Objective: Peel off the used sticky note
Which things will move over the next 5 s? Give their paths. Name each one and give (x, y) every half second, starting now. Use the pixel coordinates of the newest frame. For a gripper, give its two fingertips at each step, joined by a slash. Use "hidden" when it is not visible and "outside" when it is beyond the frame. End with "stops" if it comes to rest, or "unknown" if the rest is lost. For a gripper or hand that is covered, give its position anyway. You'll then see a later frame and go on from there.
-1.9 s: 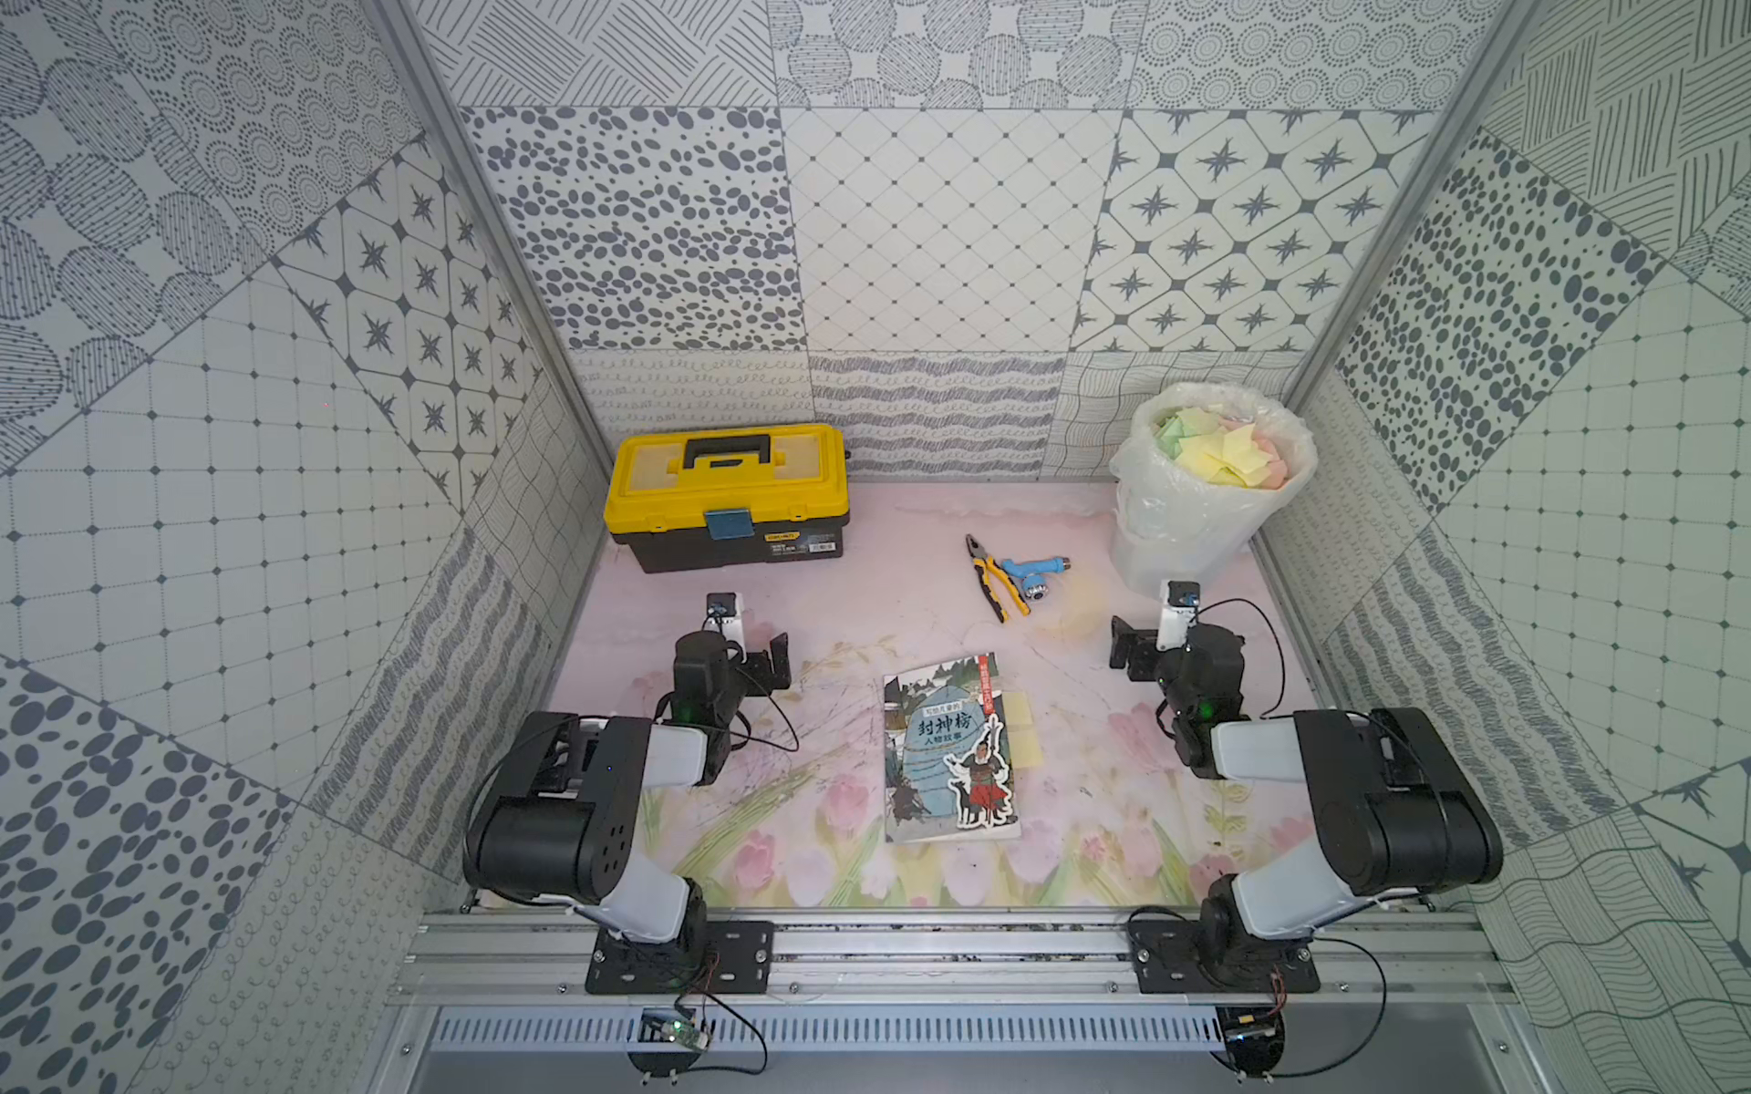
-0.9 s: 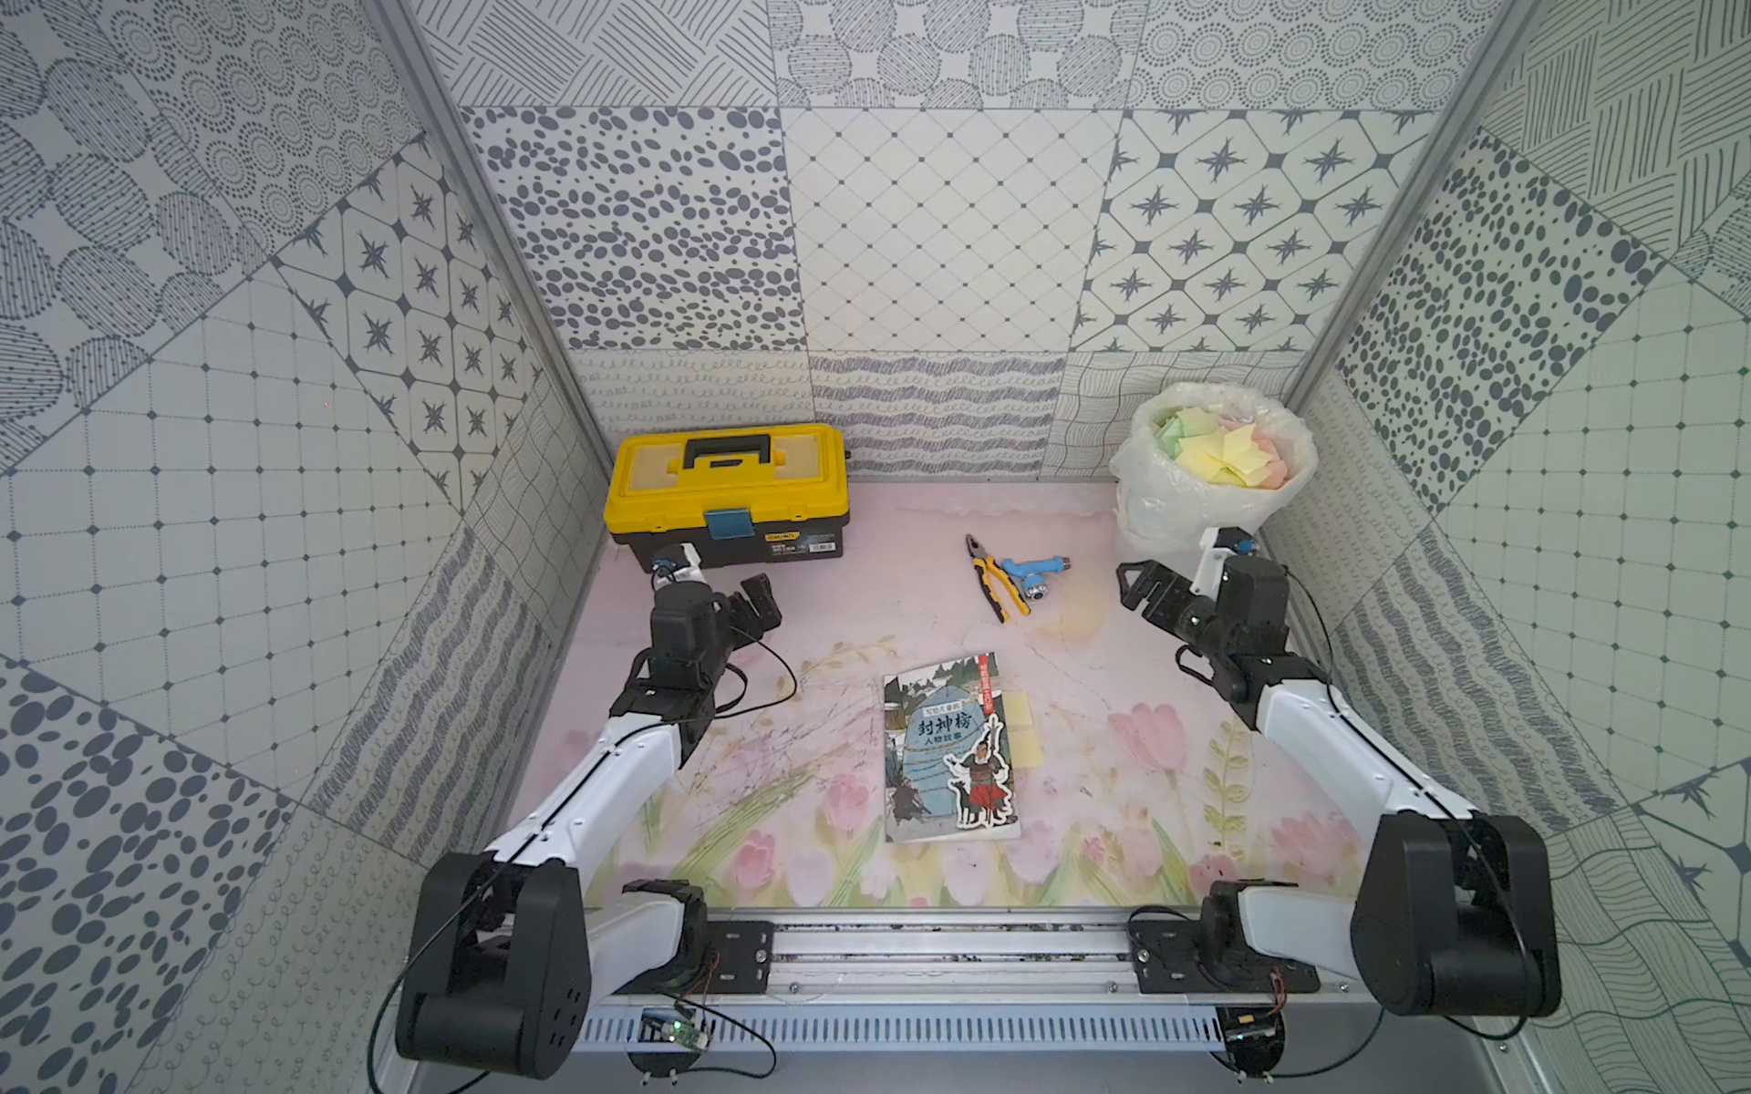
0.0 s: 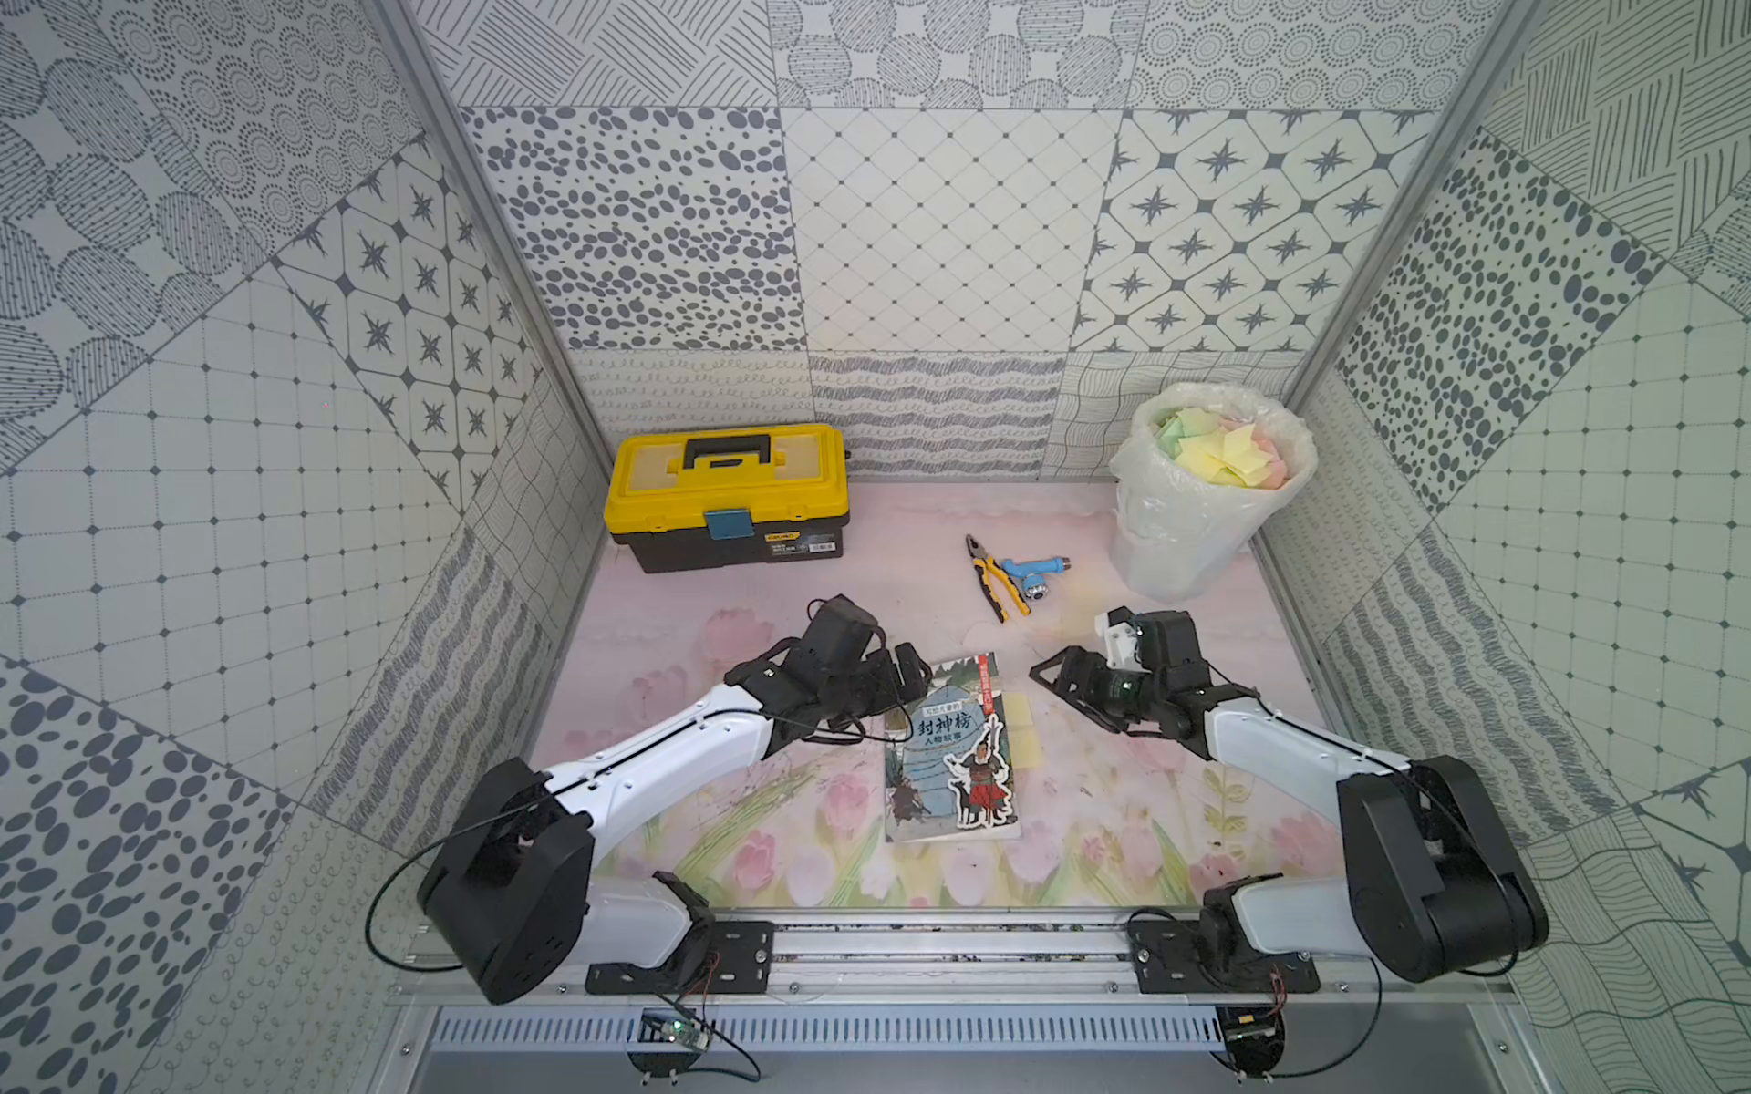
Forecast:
yellow sticky note: (1015, 711) (1015, 711) (1016, 712) (1018, 717) (1018, 717) (1018, 717) (1018, 717) (1018, 717) (1012, 711) (999, 700) (938, 683)
left gripper: (911, 645)/(928, 676) (960, 640)/(974, 678) (959, 662)/(969, 694) (967, 727)/(961, 743) (974, 725)/(966, 741) (974, 725)/(966, 741) (974, 725)/(966, 741) (974, 725)/(966, 741) (966, 719)/(960, 738) (925, 670)/(933, 698) (868, 645)/(891, 672)
right gripper: (1034, 667)/(1053, 692) (999, 689)/(1015, 714) (1003, 686)/(1023, 711) (1009, 686)/(1034, 711) (1007, 685)/(1030, 708) (1010, 689)/(1023, 708) (1012, 697)/(1020, 711) (1012, 703)/(1015, 708) (1007, 697)/(1010, 703) (990, 689)/(993, 695) (936, 675)/(939, 681)

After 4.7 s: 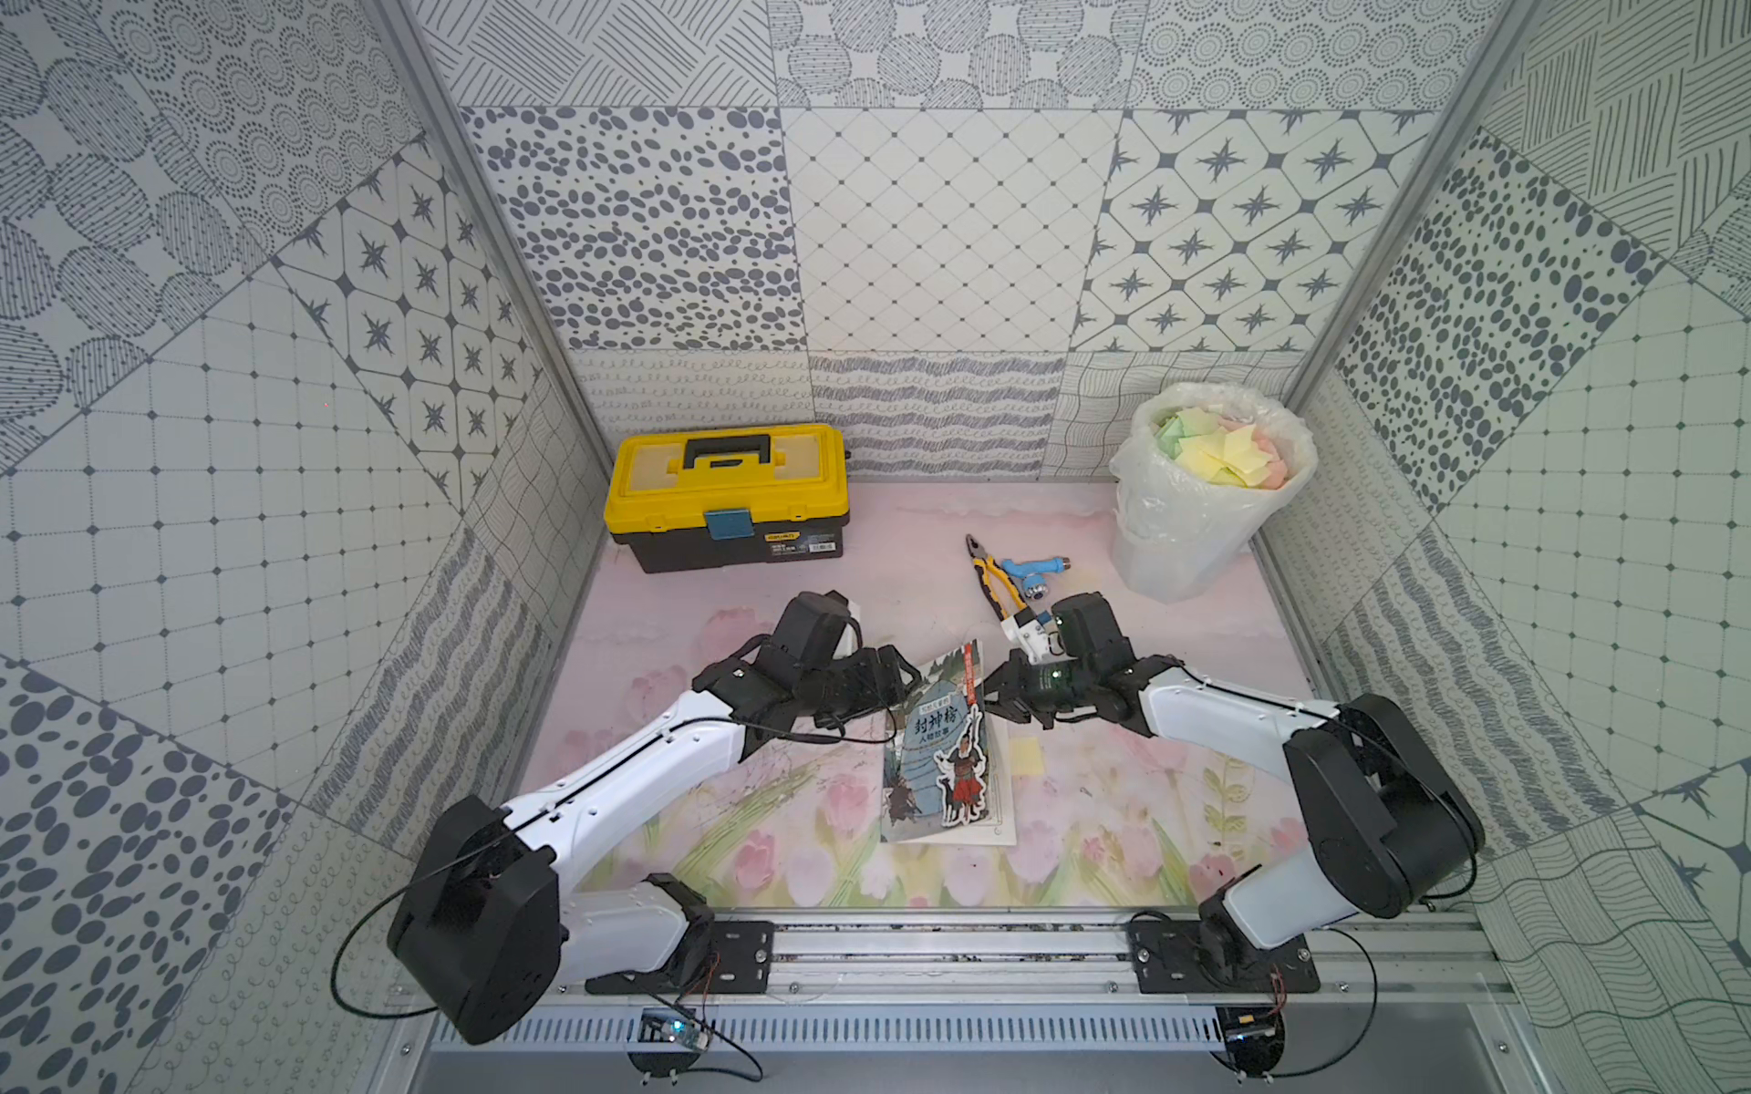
illustrated book: (941, 749) (941, 755) (941, 755) (941, 755) (928, 755) (899, 755) stops
yellow sticky note: (982, 695) (908, 676) (892, 676) (896, 678) (902, 678) (942, 678) (970, 691) (980, 699) (984, 698) (1004, 676) (1092, 522)
left gripper: (906, 656)/(914, 684) (843, 637)/(875, 665) (840, 640)/(875, 667) (888, 633)/(910, 663) (904, 676)/(912, 701) (886, 721)/(885, 740) (888, 736)/(884, 752) (913, 722)/(904, 735) (935, 712)/(924, 723) stops
right gripper: (977, 686)/(980, 692) (908, 667)/(911, 673) (889, 667)/(892, 673) (896, 670)/(899, 675) (897, 670)/(900, 676) (935, 666)/(937, 671) (968, 681)/(970, 686) (981, 689)/(984, 695) (989, 686)/(992, 691) (1010, 667)/(1012, 673) (1103, 520)/(1105, 525)

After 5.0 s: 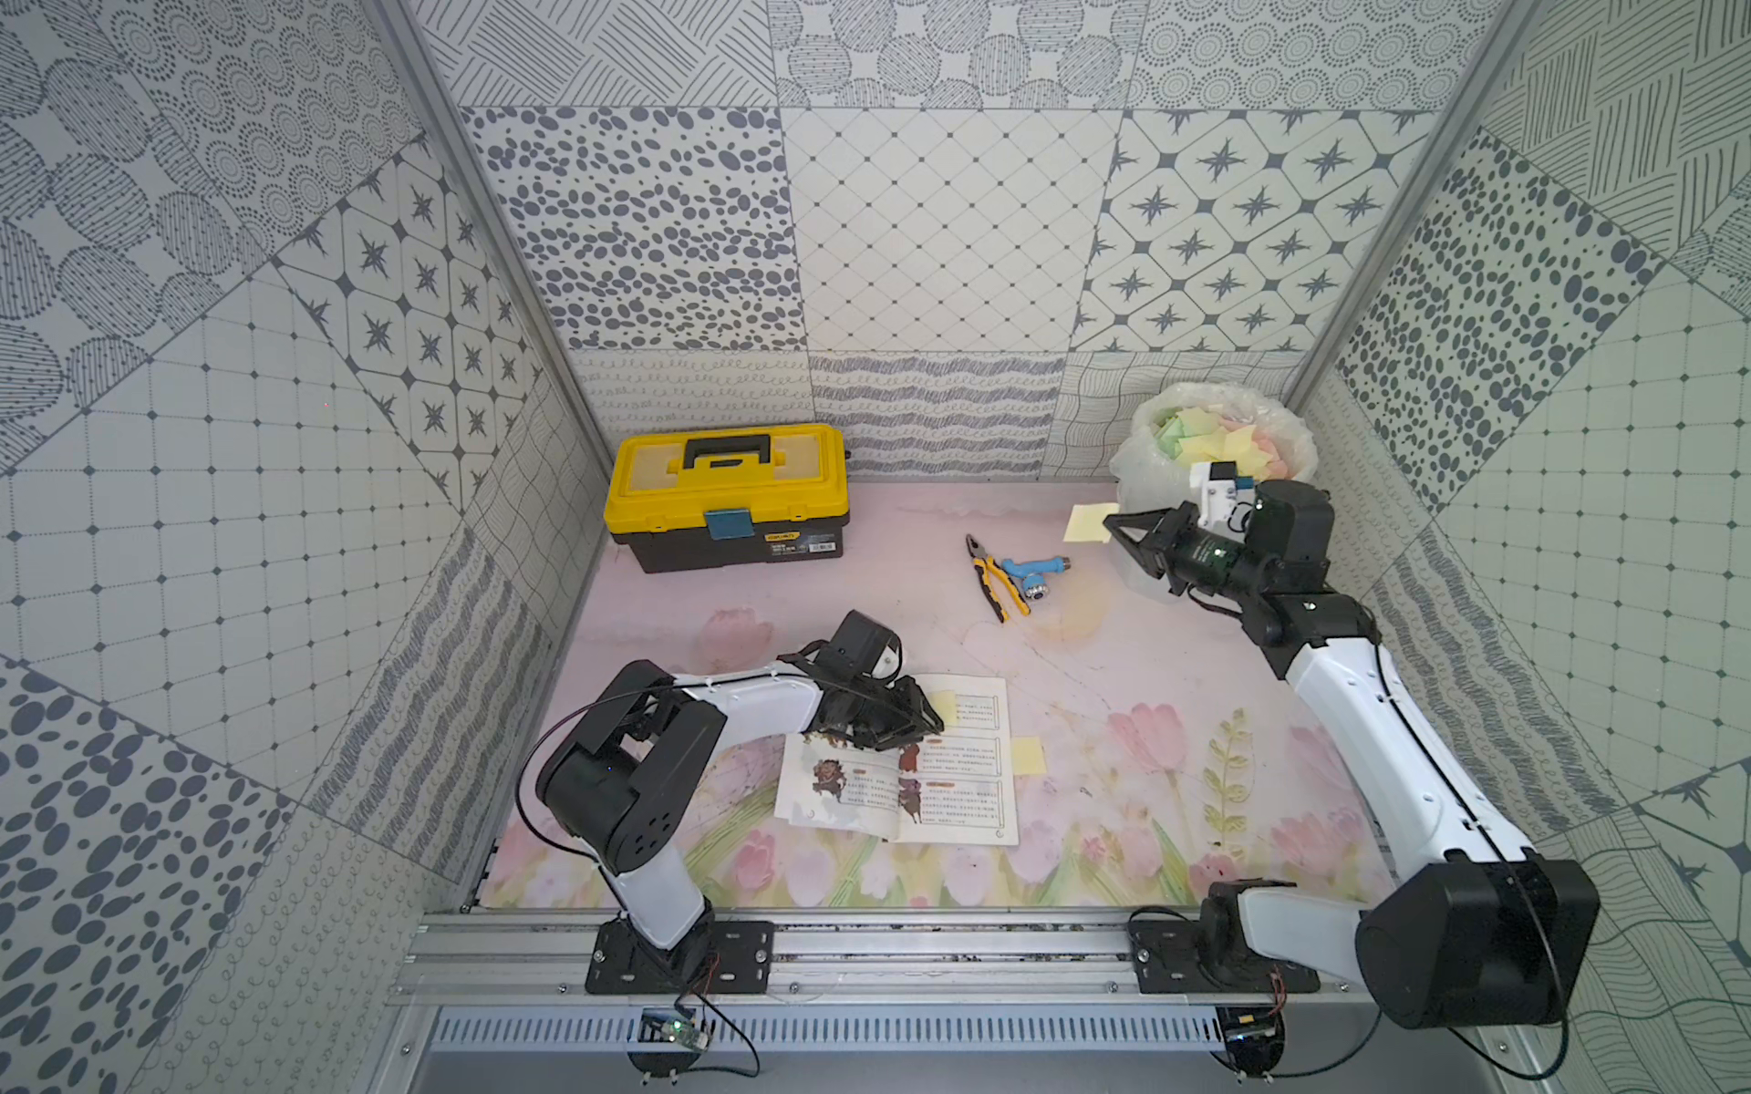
illustrated book: (897, 755) (897, 755) (896, 755) (894, 755) (891, 755) (882, 752) (871, 749) (857, 748) stops
yellow sticky note: (1092, 522) (1237, 427) (1237, 439) stops
yellow sticky note: (930, 708) (930, 708) (930, 708) (930, 708) (929, 707) (922, 704) (912, 705) (899, 706) stops
yellow sticky note: (1023, 755) (1023, 755) (1023, 755) (1023, 755) (1022, 755) (1014, 755) (1002, 755) (987, 757) stops
left gripper: (944, 719)/(933, 733) (938, 719)/(928, 733) (932, 724)/(921, 738) (923, 733)/(912, 747) (914, 741)/(903, 755) (906, 740)/(895, 753) (895, 738)/(884, 752) (882, 738)/(871, 752) stops
right gripper: (1103, 520)/(1105, 525) (1248, 421)/(1250, 427) (1251, 426)/(1267, 449) (1254, 430)/(1278, 463) (1187, 477)/(1210, 507) (1029, 596)/(1055, 619) (943, 679)/(969, 700) (920, 700)/(938, 714) (914, 697)/(926, 709) stops

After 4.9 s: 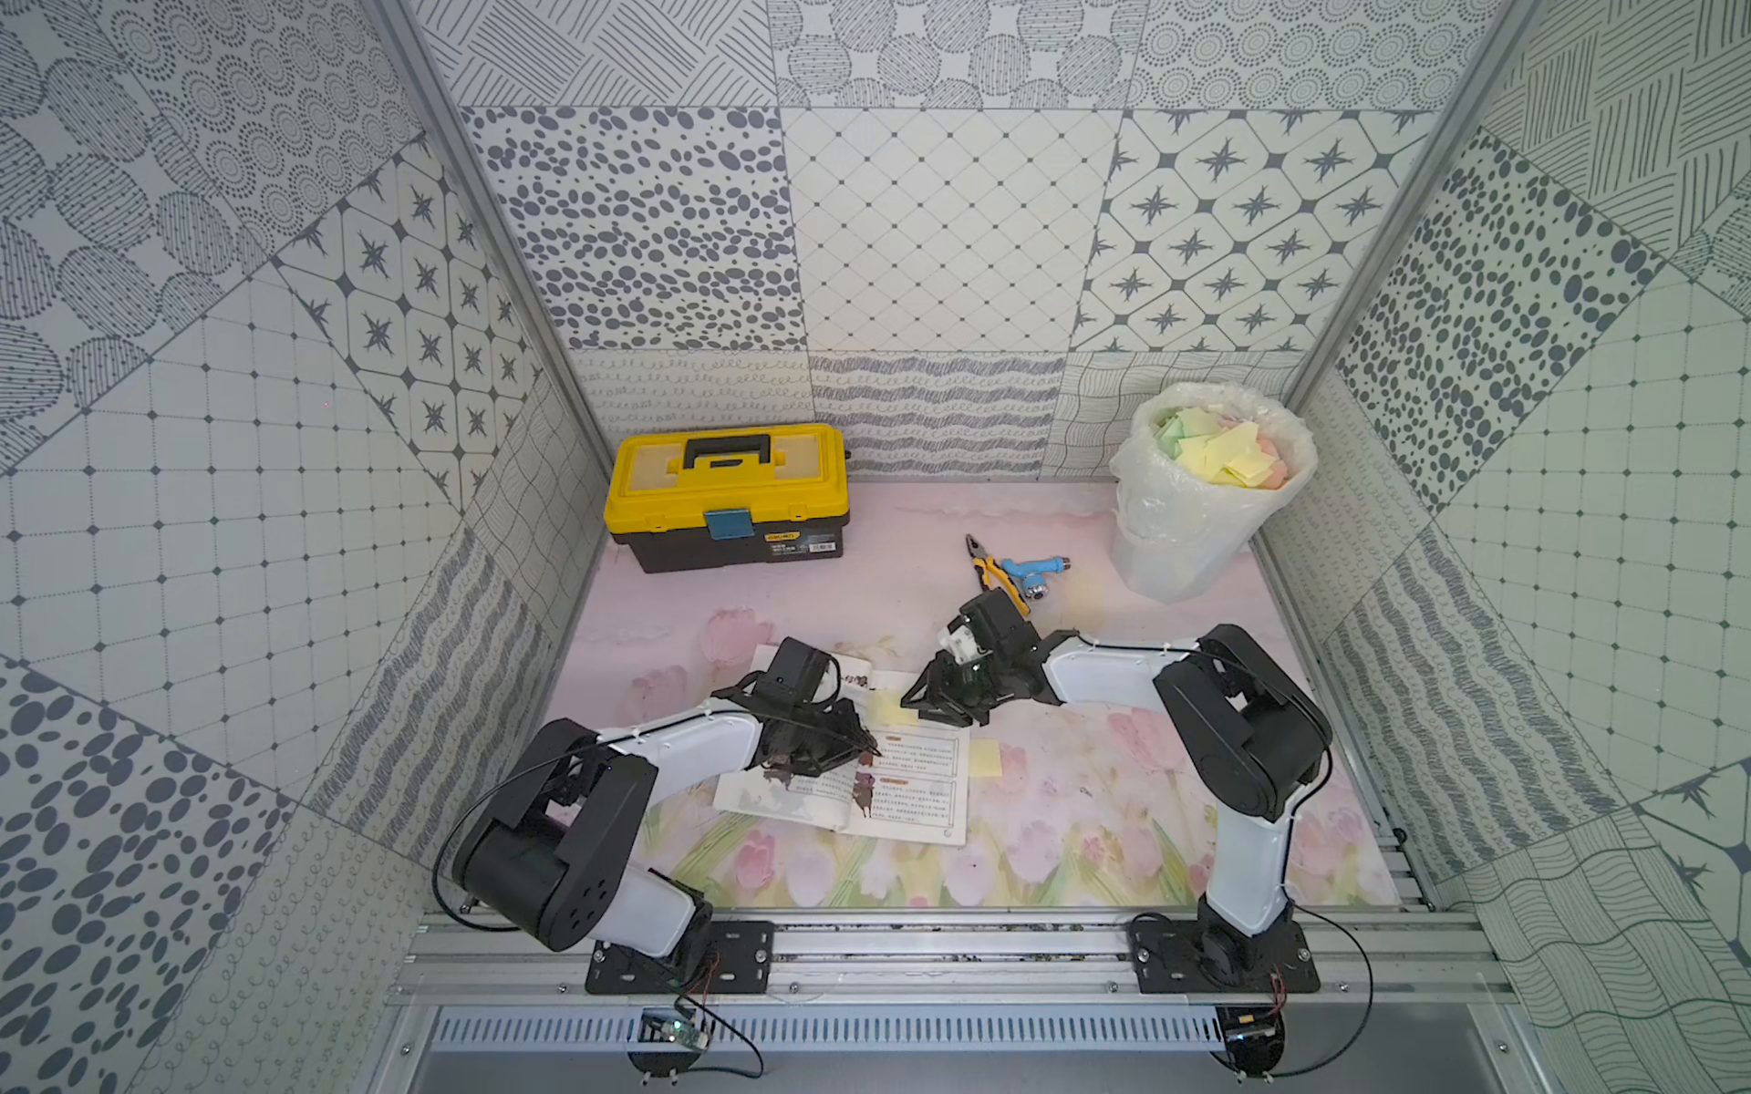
yellow sticky note: (895, 706) (898, 690) (913, 661) (996, 565) (1149, 436) (1235, 433) (1238, 452) stops
right gripper: (900, 700)/(916, 714) (903, 686)/(912, 696) (919, 660)/(922, 665) (1001, 569)/(1004, 574) (1151, 441)/(1153, 447) (1235, 430)/(1242, 441) (1252, 418)/(1267, 446) (1244, 449)/(1266, 485) (1146, 552)/(1173, 586) (1062, 634)/(1090, 664) (1022, 682)/(1046, 709)

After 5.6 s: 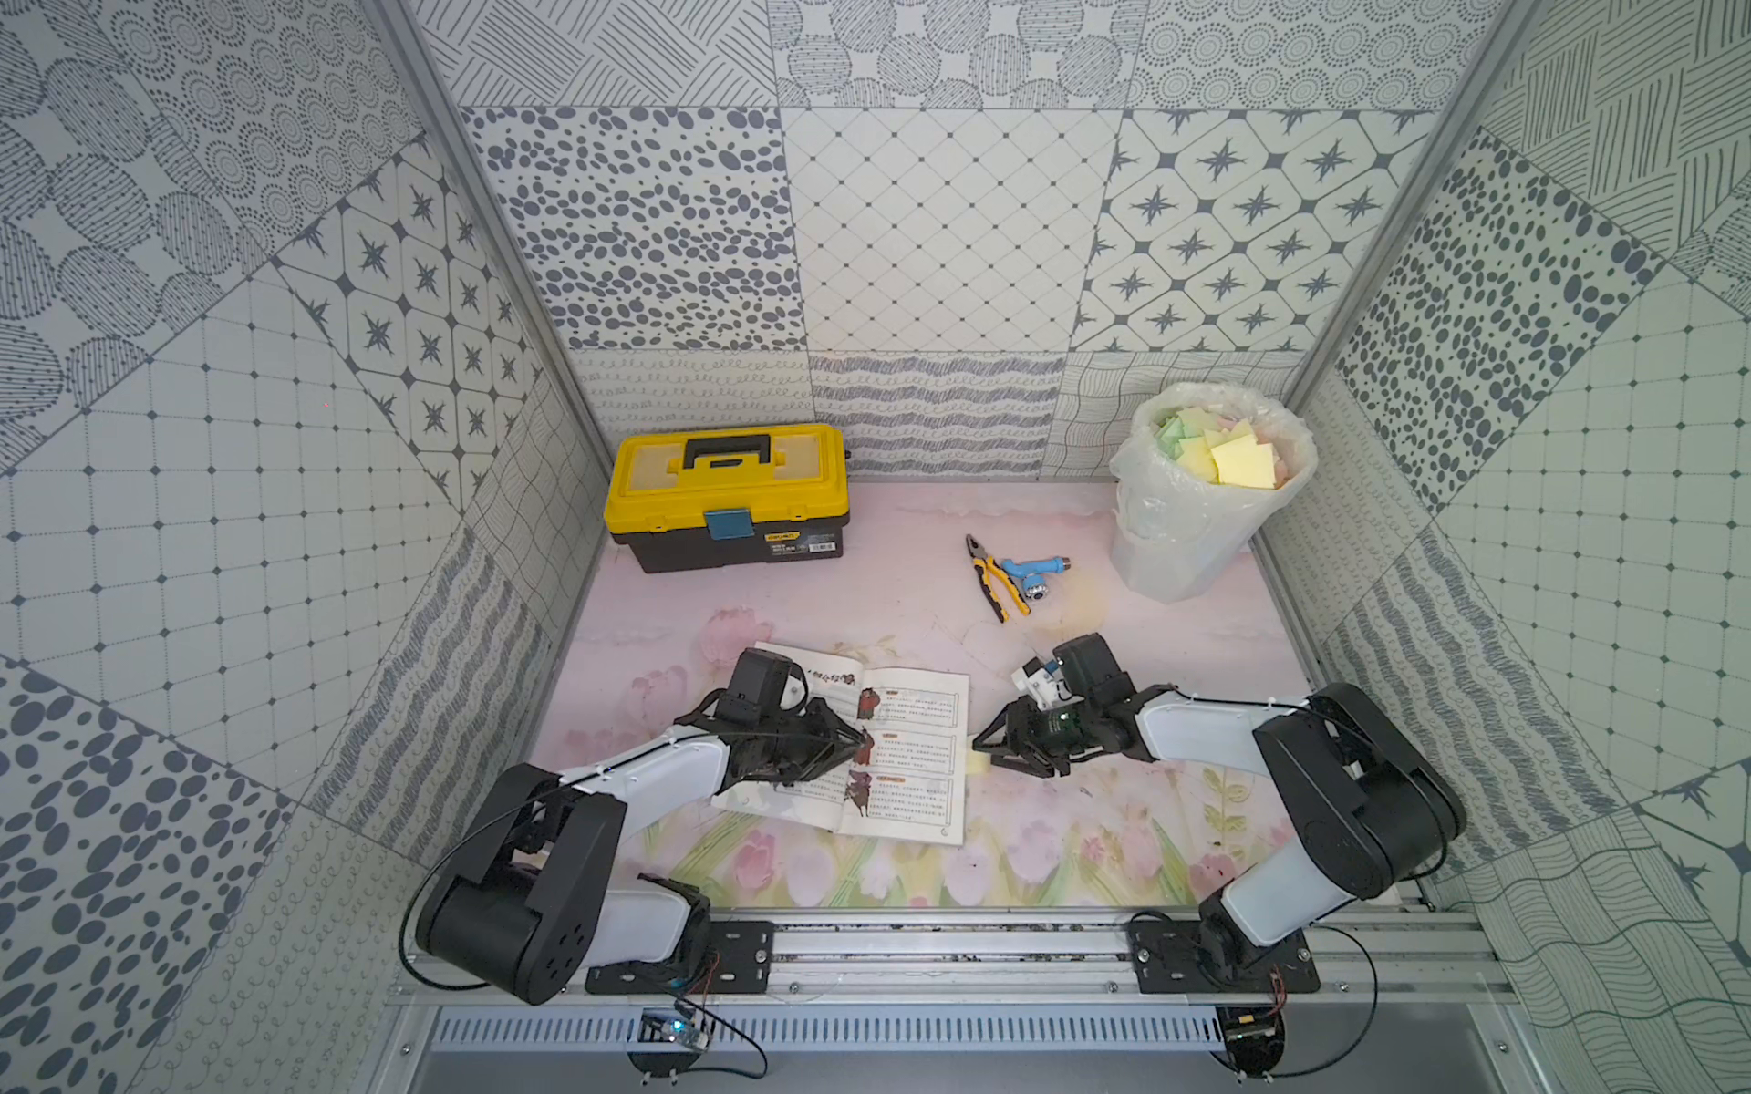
yellow sticky note: (980, 758) (976, 754) (962, 740) (938, 725) (913, 715) (878, 709) (850, 712) (845, 714) (835, 722) (843, 728) (884, 729)
left gripper: (865, 733)/(854, 749) (867, 731)/(856, 747) (869, 720)/(858, 738) (877, 697)/(852, 727) (880, 664)/(849, 699) (866, 661)/(830, 646) (857, 658)/(823, 634) (862, 640)/(823, 615) (865, 643)/(826, 621) (862, 673)/(840, 695) (844, 695)/(826, 715)
right gripper: (974, 741)/(993, 763) (968, 741)/(978, 753) (954, 729)/(957, 735) (930, 712)/(932, 717) (907, 704)/(910, 709) (873, 695)/(875, 701) (844, 701)/(847, 707) (840, 706)/(843, 711) (829, 714)/(832, 719) (837, 722)/(840, 728) (878, 721)/(881, 726)

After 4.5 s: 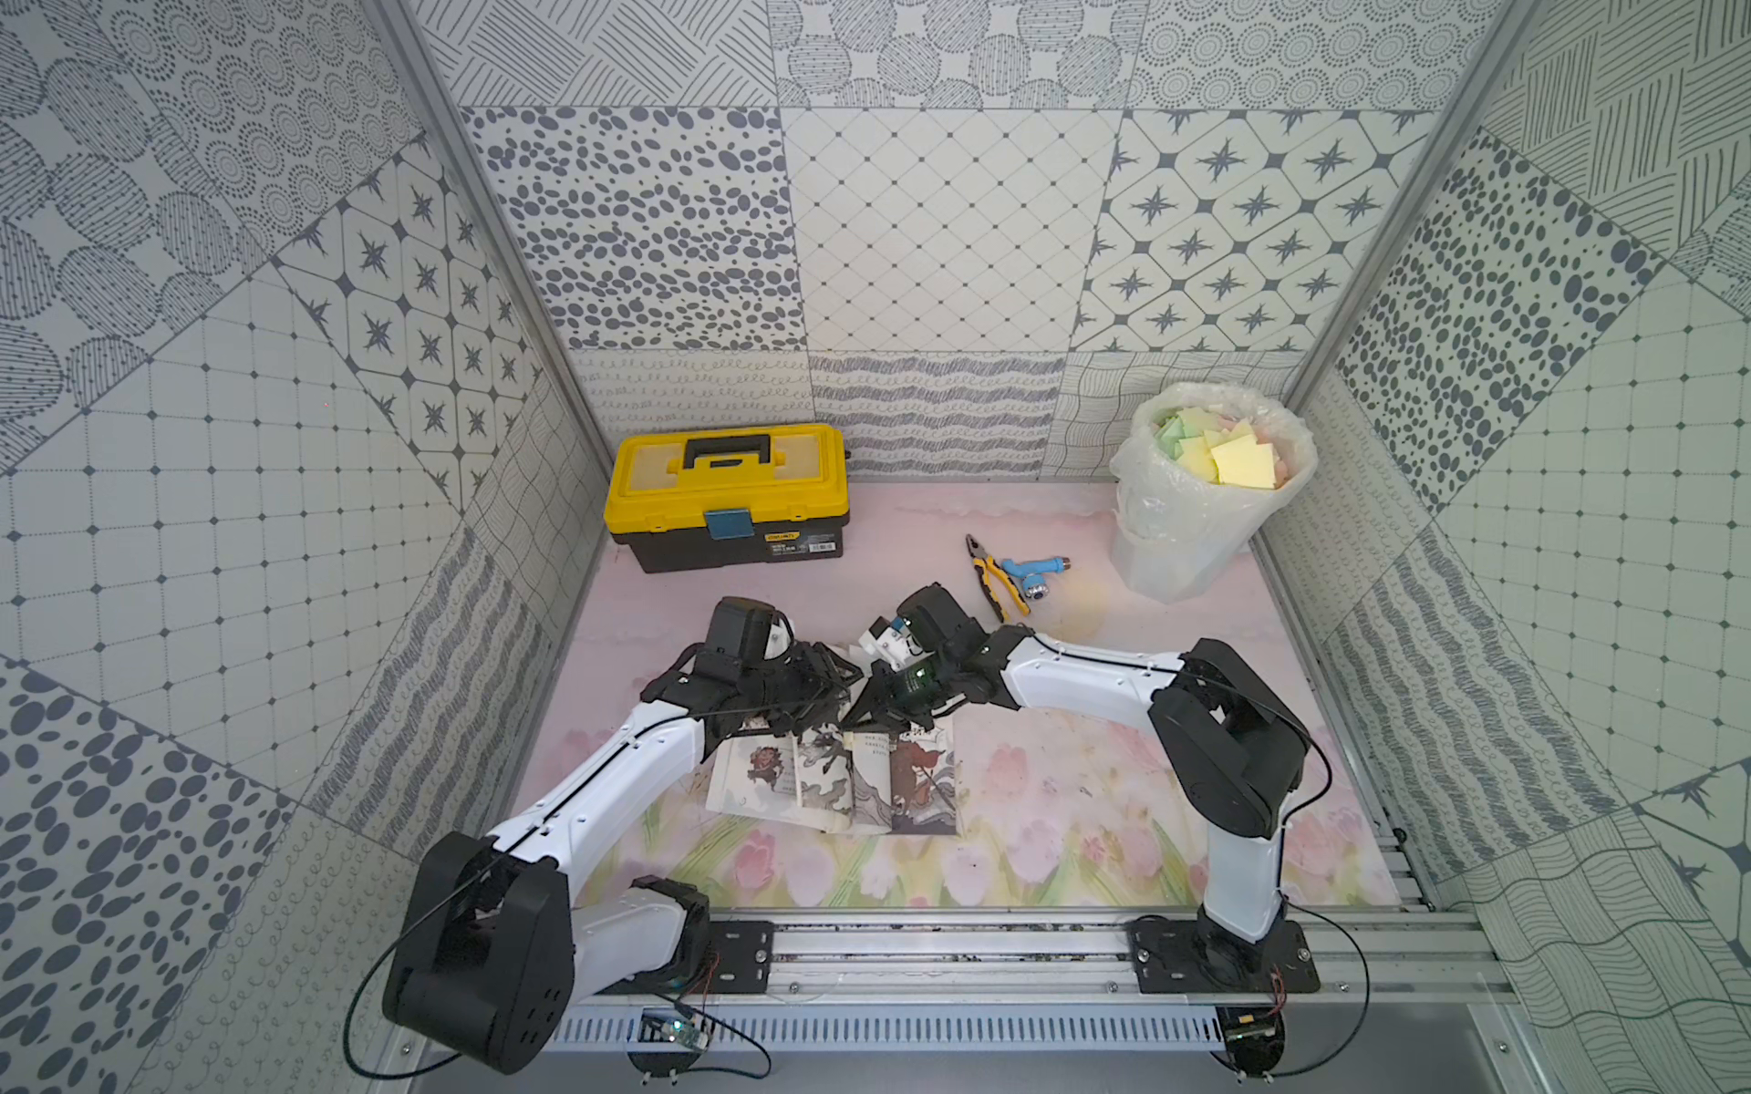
yellow sticky note: (843, 728) (884, 729) (925, 730) (940, 736) (947, 738) (947, 738) (947, 738) (947, 738) (945, 737) (944, 730) (949, 703)
left gripper: (862, 673)/(840, 695) (844, 695)/(826, 715) (826, 717)/(813, 736) (848, 709)/(826, 726) (870, 704)/(848, 720) (893, 707)/(878, 723) (908, 728)/(895, 740) stops
right gripper: (837, 722)/(840, 728) (878, 721)/(881, 726) (919, 719)/(922, 725) (937, 723)/(940, 729) (944, 725)/(947, 730) (944, 725)/(947, 730) (944, 725)/(947, 730) (942, 725)/(944, 730) (941, 721)/(944, 727) (944, 714)/(947, 719) (958, 692)/(960, 697)

